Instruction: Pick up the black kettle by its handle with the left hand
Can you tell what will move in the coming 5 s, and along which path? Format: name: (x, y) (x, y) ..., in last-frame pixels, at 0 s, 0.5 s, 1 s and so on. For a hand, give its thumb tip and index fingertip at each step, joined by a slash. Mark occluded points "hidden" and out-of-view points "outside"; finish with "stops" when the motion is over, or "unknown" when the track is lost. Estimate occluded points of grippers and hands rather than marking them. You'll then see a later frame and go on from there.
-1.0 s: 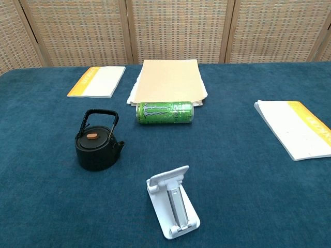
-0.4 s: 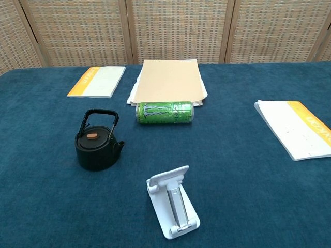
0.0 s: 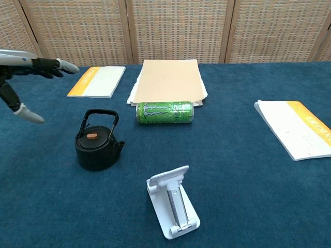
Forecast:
black kettle: (98, 145) (98, 145) (98, 145) (96, 148) (95, 150) (94, 154) (94, 154) (94, 154) (93, 154) (92, 153) (89, 152)
left robot hand: (43, 122)/(79, 71) (78, 129)/(105, 85) (91, 137)/(117, 96) (88, 134)/(116, 94) (64, 144)/(107, 95) (30, 173)/(89, 125) (36, 187)/(89, 149) (38, 195)/(92, 155) (40, 199)/(92, 157) (41, 201)/(90, 160) (35, 203)/(85, 167)

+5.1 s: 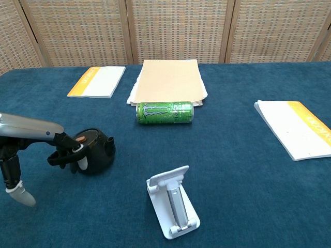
black kettle: (88, 152) (89, 156) (89, 156) (89, 156) (85, 161) (49, 162) (33, 140) (30, 133) (26, 136) (15, 143) (17, 140)
left robot hand: (34, 204)/(84, 168) (39, 200)/(84, 162) (34, 204)/(81, 171) (37, 212)/(82, 178) (44, 202)/(42, 164) (43, 168)/(19, 132) (38, 135)/(0, 109) (32, 100)/(0, 104) (33, 94)/(1, 103) (37, 97)/(6, 107) (40, 99)/(8, 108)

